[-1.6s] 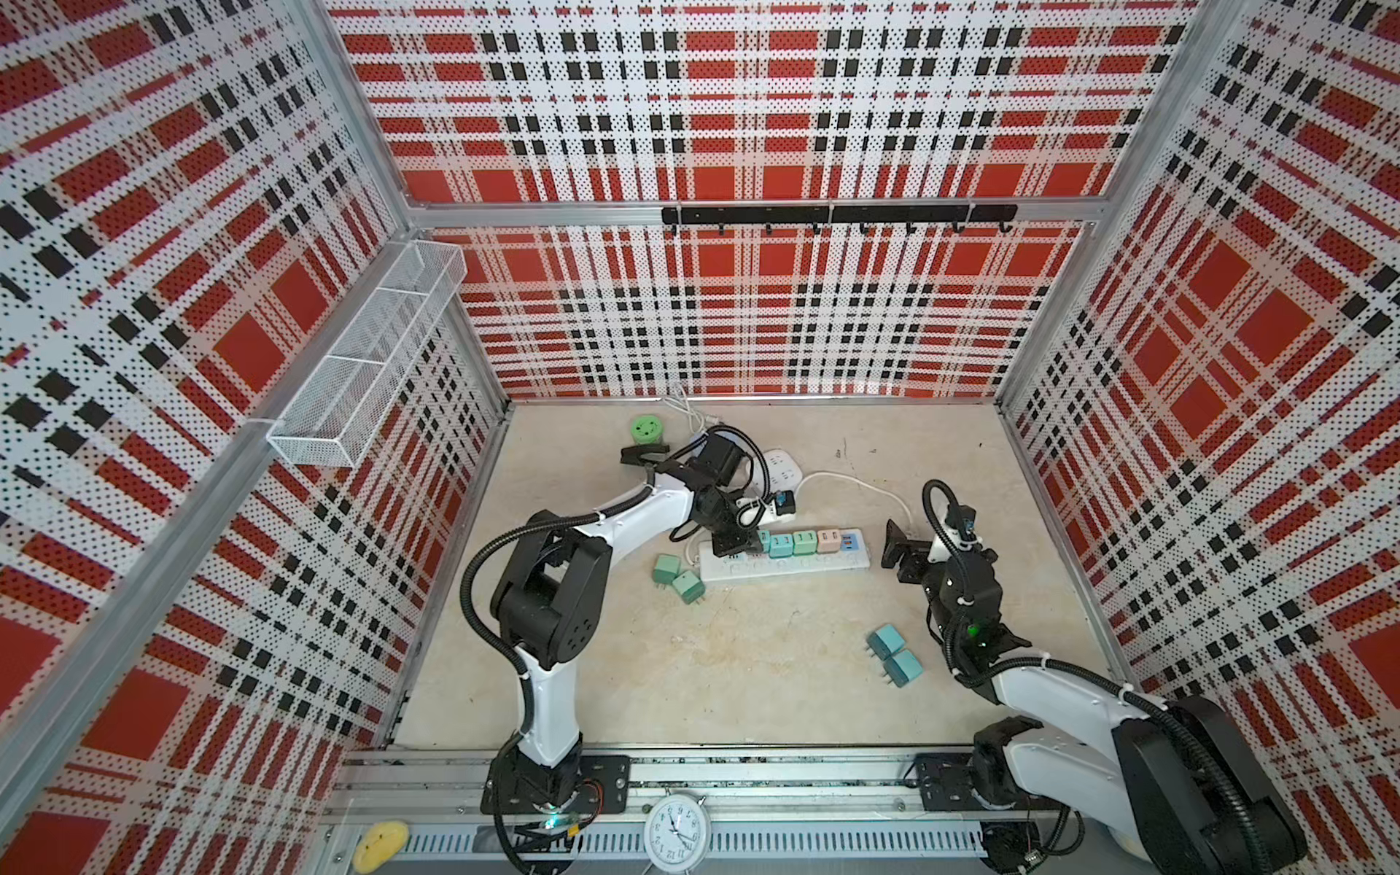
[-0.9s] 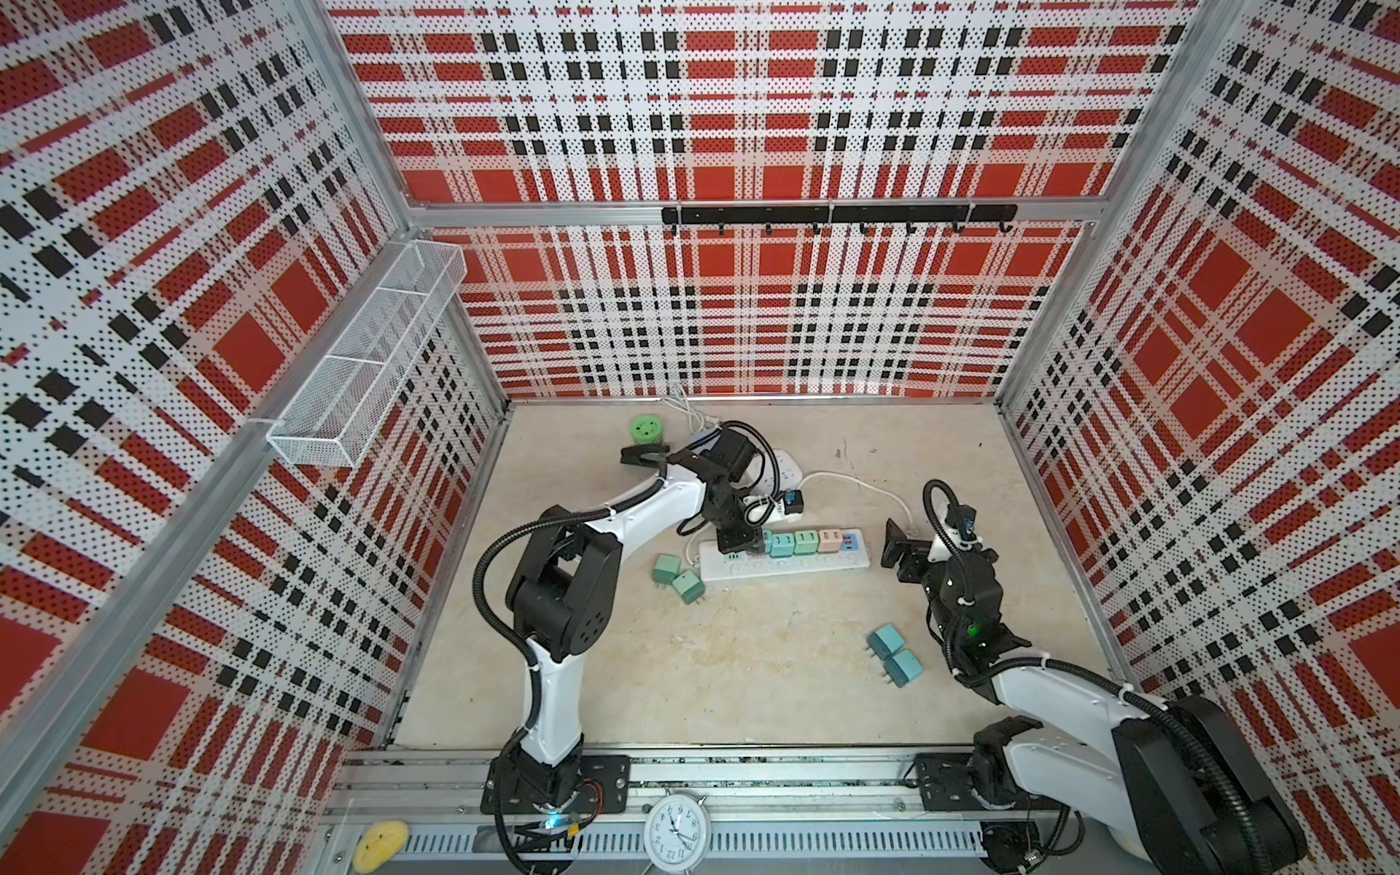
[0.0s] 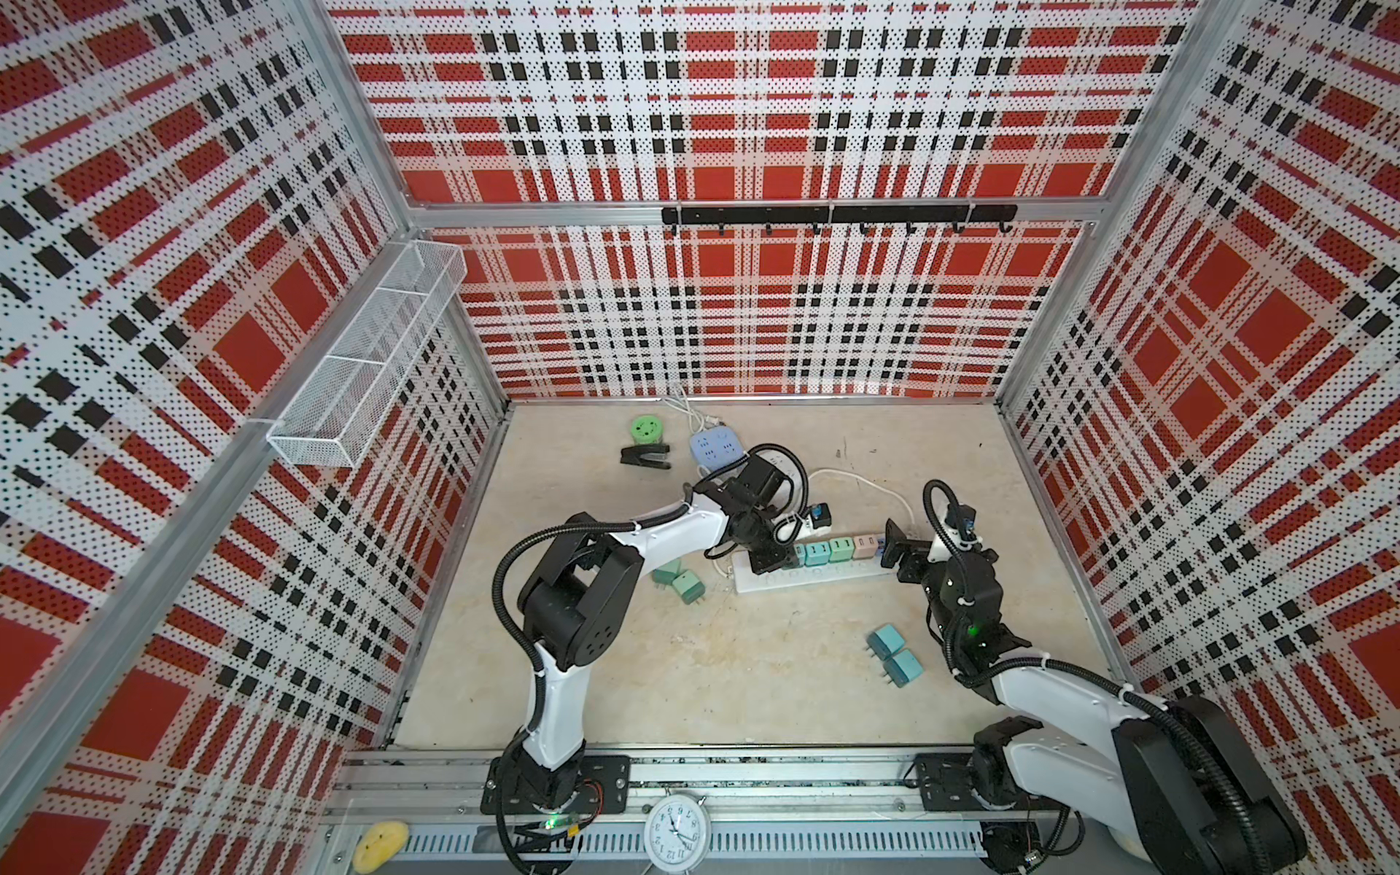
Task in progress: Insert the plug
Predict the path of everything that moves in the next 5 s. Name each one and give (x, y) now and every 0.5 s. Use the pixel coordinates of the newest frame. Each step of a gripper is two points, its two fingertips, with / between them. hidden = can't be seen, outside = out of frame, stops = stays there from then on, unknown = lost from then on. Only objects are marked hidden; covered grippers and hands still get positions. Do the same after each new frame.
teal plug: (884, 643) (884, 643) (884, 643) (884, 643) (884, 643) hidden hidden hidden hidden hidden (820, 599)
left gripper: (785, 567)/(781, 547) (763, 520)/(747, 509) (725, 515)/(704, 514) (657, 570)/(646, 581) stops
right gripper: (882, 564)/(888, 521) (890, 556)/(898, 512) (897, 556)/(906, 515) (892, 607)/(896, 579) (894, 637)/(898, 610) (871, 641)/(880, 610) (833, 648)/(841, 610) (822, 650)/(825, 610) (810, 638)/(814, 600) (814, 640)/(816, 606) (817, 625)/(818, 597)

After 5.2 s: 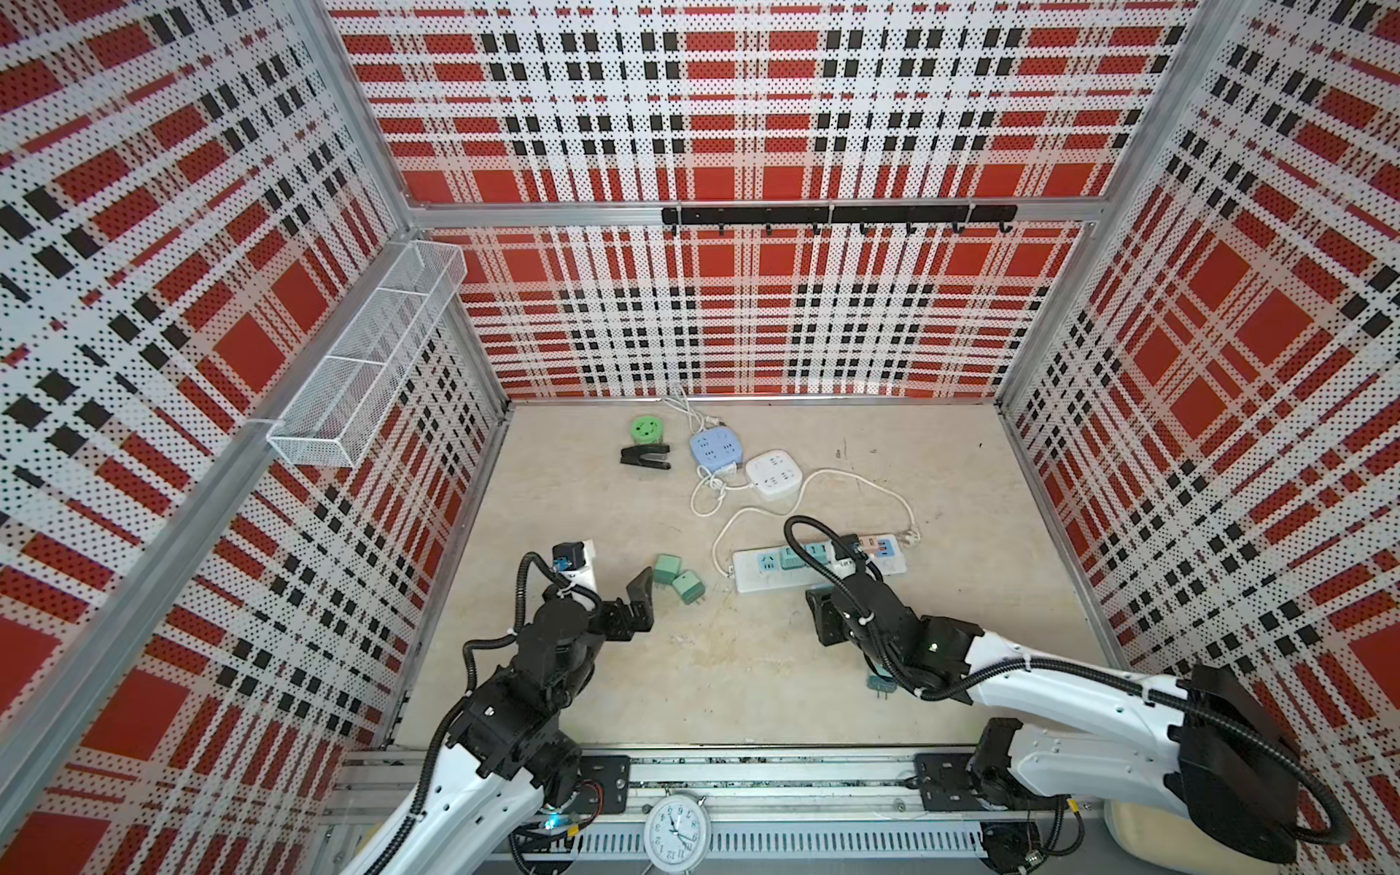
teal plug: (820, 599) (796, 560) (790, 564) (781, 580) (772, 595) (773, 591) (774, 582) (710, 480) (707, 475) hidden hidden
left gripper: (652, 569)/(639, 577) (704, 571)/(685, 571) (744, 608)/(702, 580) (760, 610)/(726, 580) (777, 612)/(750, 580) (773, 601)/(761, 579) (777, 595)/(766, 573) (716, 489)/(701, 473) (711, 498)/(701, 481) (726, 551)/(718, 533) (747, 559)/(741, 542)
right gripper: (816, 612)/(818, 588) (790, 573)/(803, 551) (783, 577)/(798, 549) (777, 595)/(786, 563) (770, 612)/(774, 577) (768, 611)/(774, 574) (763, 606)/(774, 564) (788, 609)/(812, 546) (863, 585)/(855, 535) (876, 581)/(874, 533) (879, 579)/(879, 530)

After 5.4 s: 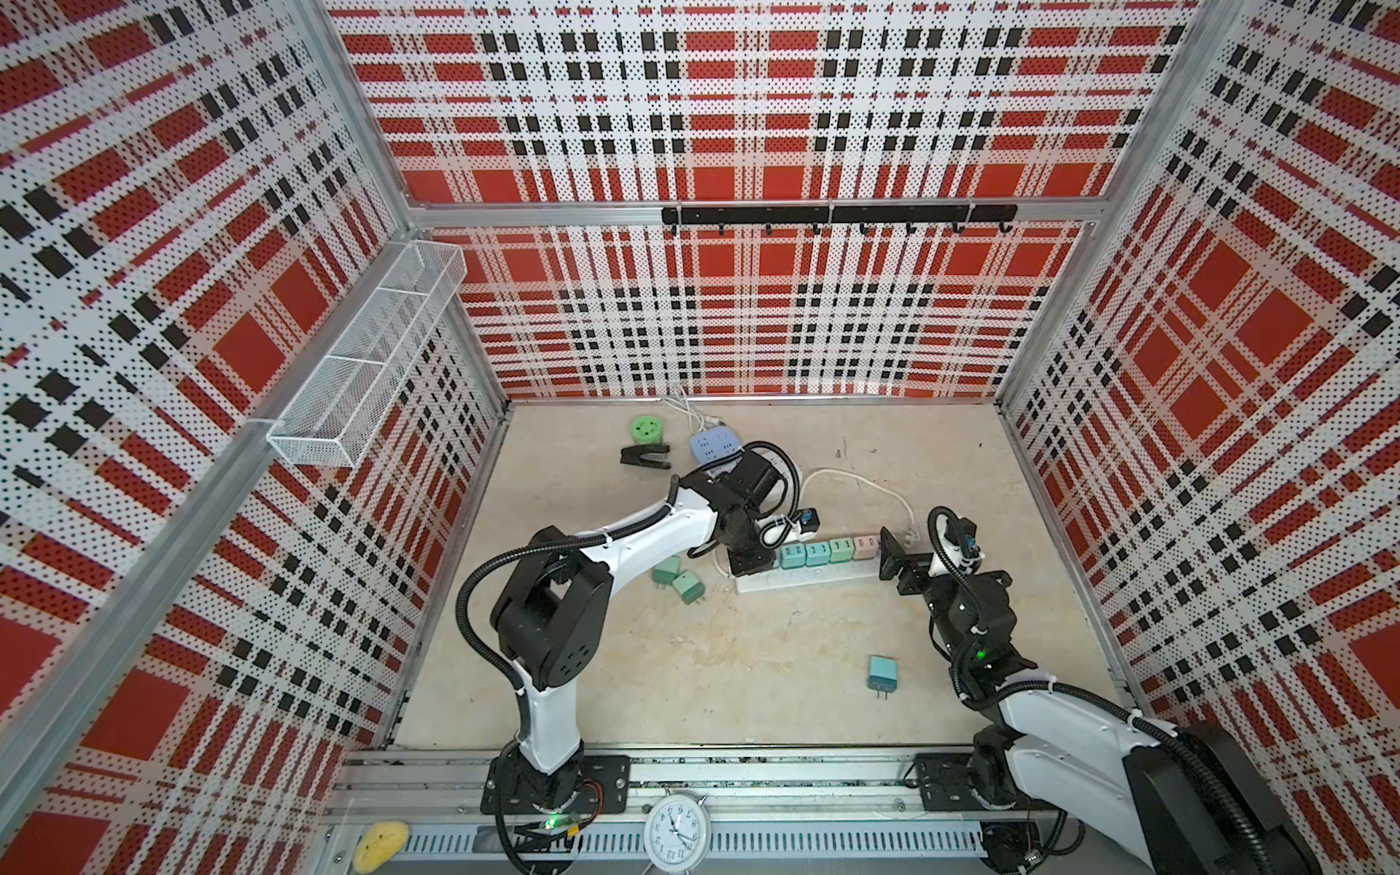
long white power strip: (818, 562) (818, 562) (818, 562) (818, 562) (847, 574) (874, 577) stops
teal plug: (792, 556) (792, 556) (792, 556) (792, 556) (822, 565) (850, 568) stops
left gripper: (766, 567)/(761, 549) (768, 567)/(763, 549) (770, 567)/(766, 549) (770, 567)/(766, 549) (798, 574)/(796, 557) (824, 579)/(822, 562) (840, 561)/(823, 534) (802, 523)/(776, 514) (716, 520)/(694, 522) (682, 514)/(662, 523) (683, 514)/(661, 523)
right gripper: (882, 577)/(884, 527) (882, 577)/(884, 527) (882, 577)/(884, 527) (882, 577)/(884, 527) (883, 576)/(888, 527) (888, 575)/(892, 525) (891, 570)/(899, 522) (865, 541)/(871, 498) (800, 491)/(802, 454) (757, 461)/(756, 427) (747, 464)/(744, 434)

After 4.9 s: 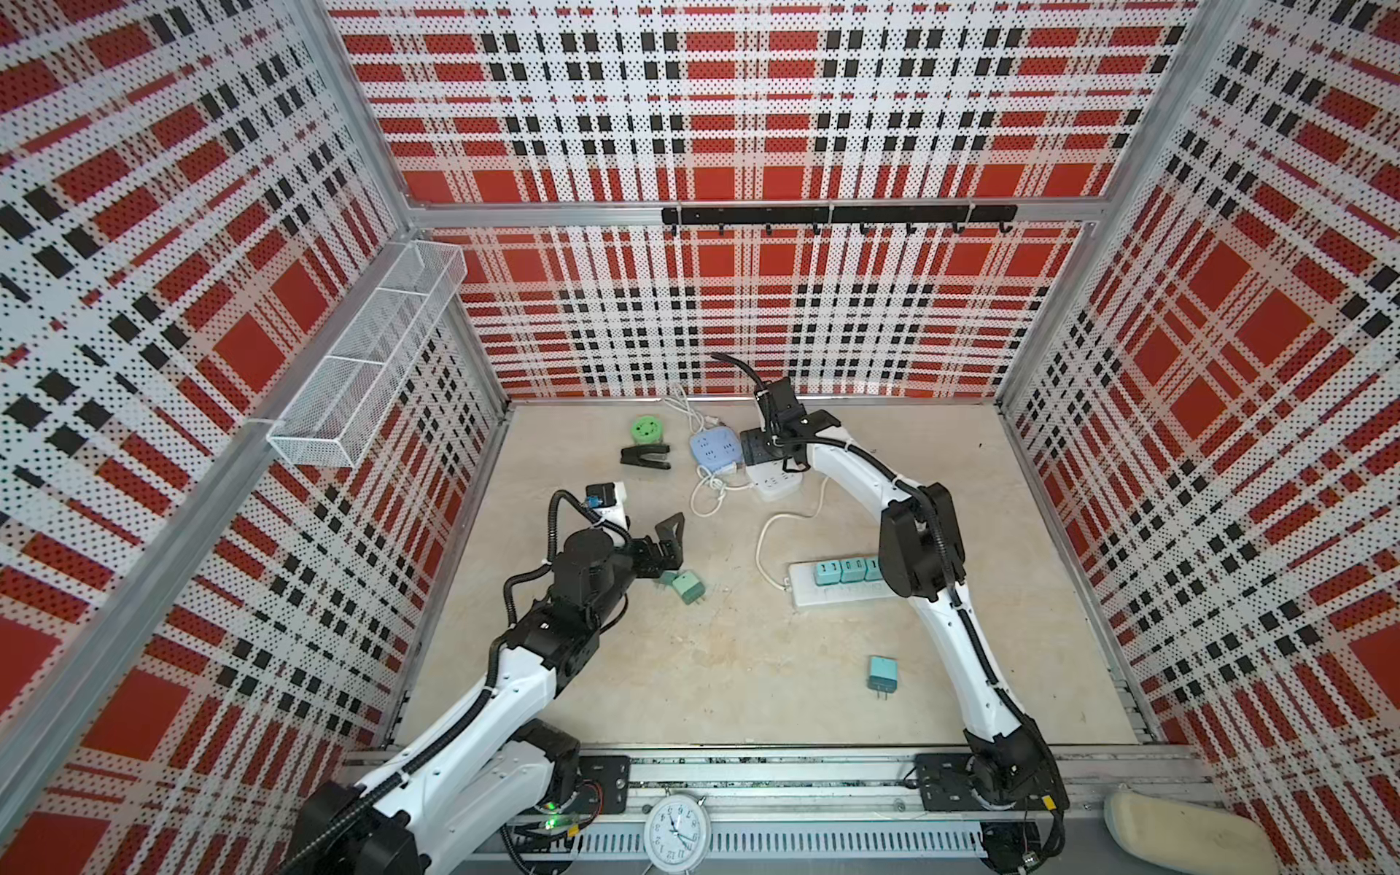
white square socket: (772, 472) (774, 474) (762, 502) (747, 523) (745, 524) (742, 525) (714, 556) (692, 576) (689, 584) (691, 584) (713, 582)
green plug: (687, 586) (687, 586) (687, 586) (687, 586) (687, 586) (687, 586) (681, 596) (673, 611) stops
left gripper: (682, 514)/(661, 523) (684, 514)/(661, 523) (685, 514)/(661, 523) (686, 514)/(662, 521) (688, 513)/(664, 517) (691, 512)/(667, 513) (672, 510)/(650, 513) (652, 518)/(634, 518) (604, 525)/(586, 518) (569, 558)/(542, 545) (571, 558)/(542, 547)
right gripper: (746, 464)/(742, 433) (751, 465)/(750, 435) (744, 492)/(744, 461) (734, 515)/(734, 483) (732, 512)/(730, 480) (729, 508)/(727, 477) (708, 541)/(706, 510) (699, 587)/(696, 553) (678, 575)/(669, 540) (641, 562)/(630, 529) (670, 562)/(659, 531)

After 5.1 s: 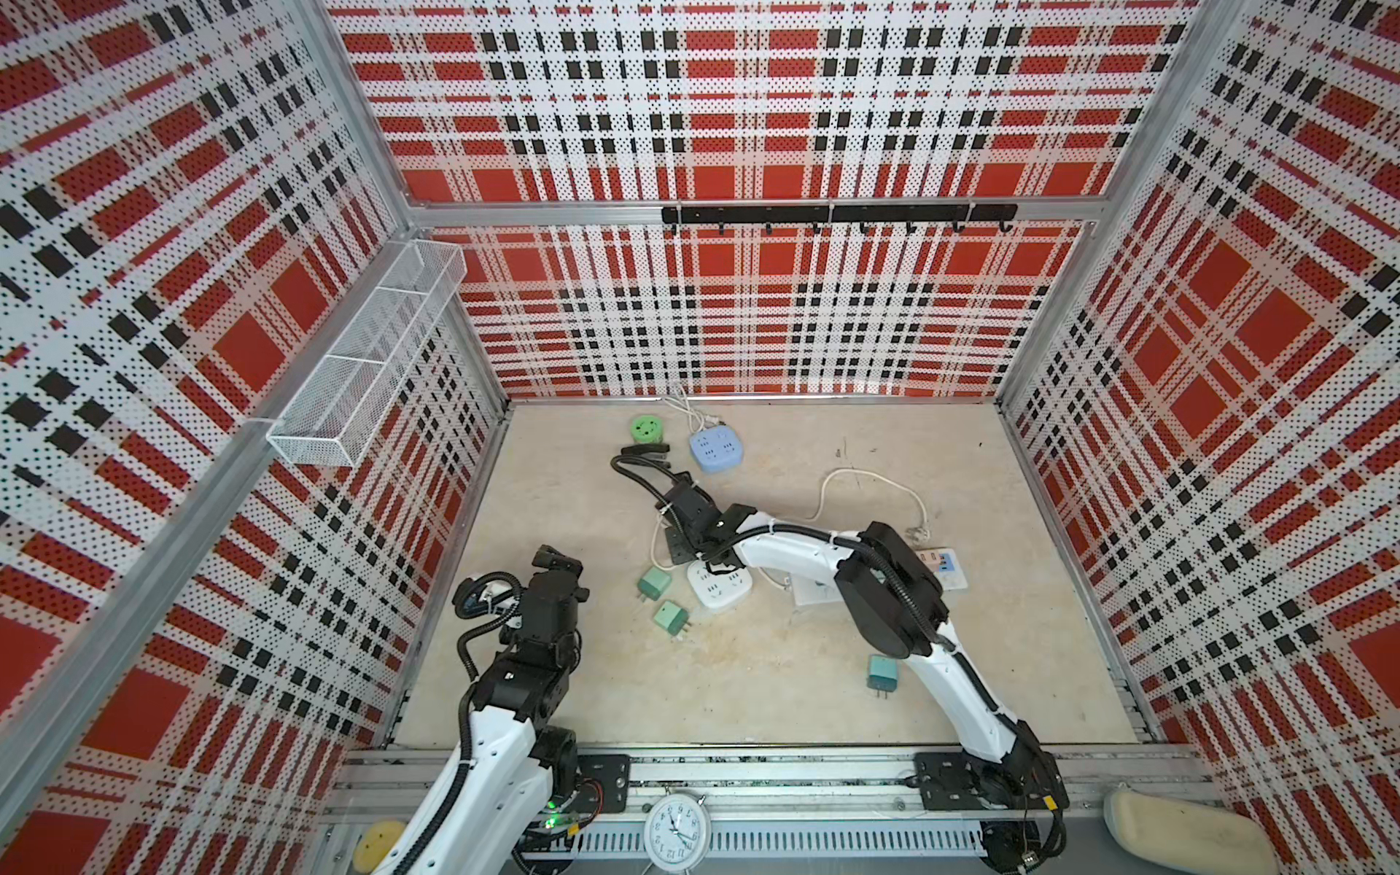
teal plug: (882, 674) (882, 674) (882, 674) (882, 674) hidden hidden hidden hidden hidden (836, 632) (805, 584)
white square socket: (717, 582) (744, 595) stops
left gripper: (571, 558)/(542, 547) (575, 558)/(549, 545) (591, 545)/(569, 527) (685, 524)/(663, 533) (763, 549)/(727, 521) (762, 547)/(725, 517) (756, 542)/(719, 515) (755, 540)/(717, 514) (753, 539)/(717, 515) (735, 525)/(711, 536) (763, 549)/(715, 521)
right gripper: (676, 562)/(665, 532) (728, 575)/(724, 545) (733, 573)/(731, 540) (841, 653)/(837, 610) (863, 687)/(859, 643) (852, 699)/(849, 660) (841, 707)/(837, 667) (841, 713)/(833, 675) (844, 709)/(832, 675) (831, 647)/(842, 621) (796, 597)/(814, 571)

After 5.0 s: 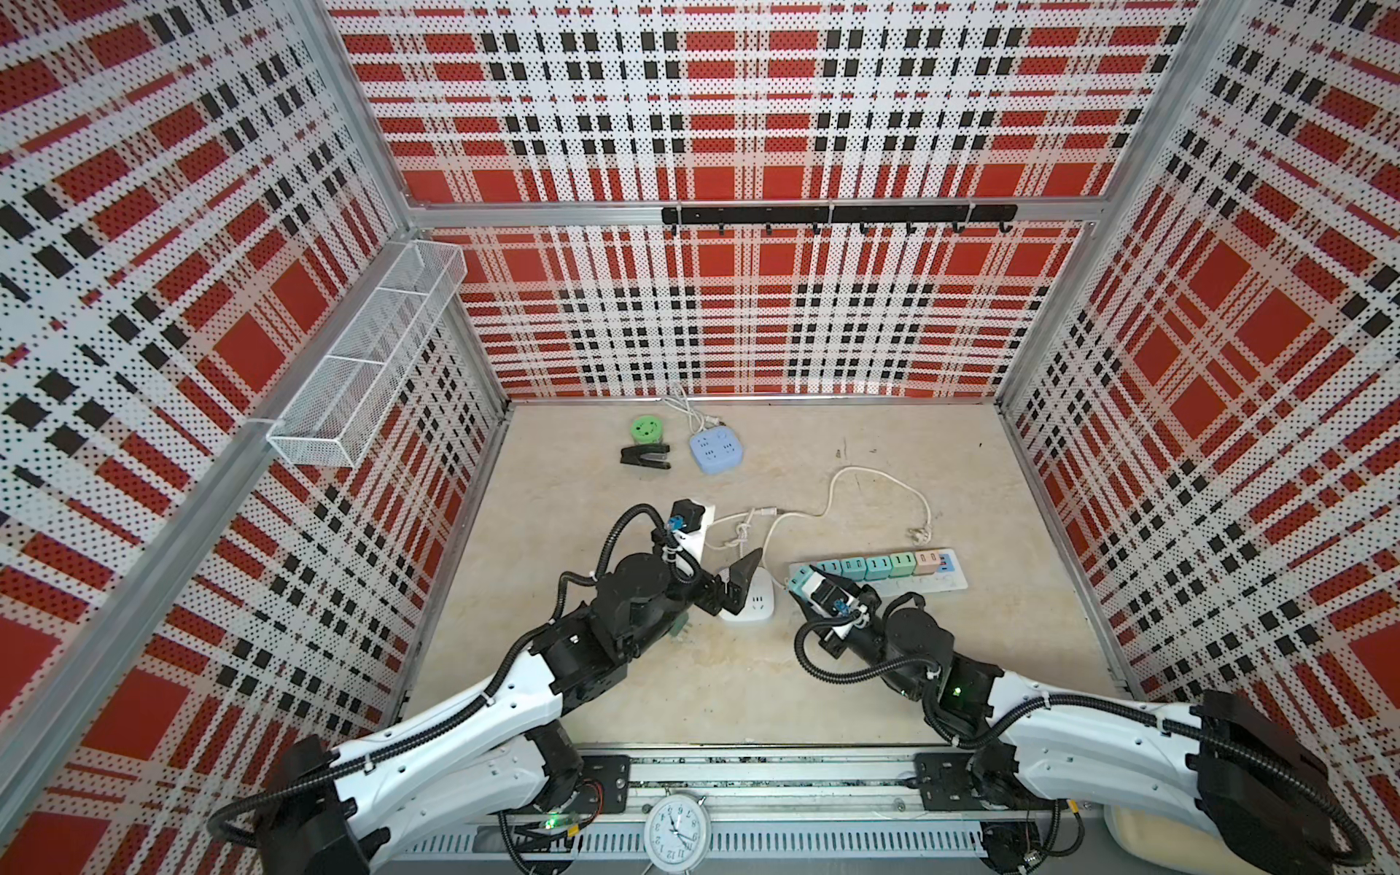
teal plug: (805, 584) (818, 582) (822, 584) (818, 588) (818, 588) (816, 588) (782, 563) hidden hidden hidden hidden
left gripper: (763, 549)/(715, 521) (792, 569)/(755, 525) (809, 595)/(790, 547) (816, 602)/(798, 558) (818, 602)/(809, 569) (818, 597)/(809, 577) (785, 574)/(775, 554) (753, 564)/(742, 545) (722, 562)/(711, 545) (728, 578)/(720, 560) (745, 598)/(740, 580)
right gripper: (796, 597)/(814, 571) (809, 597)/(827, 567) (814, 602)/(827, 567) (812, 604)/(825, 571) (812, 606)/(822, 573) (812, 608)/(820, 571) (810, 599)/(848, 554) (836, 584)/(893, 547) (881, 566)/(949, 547) (893, 560)/(962, 547) (896, 556)/(964, 547)

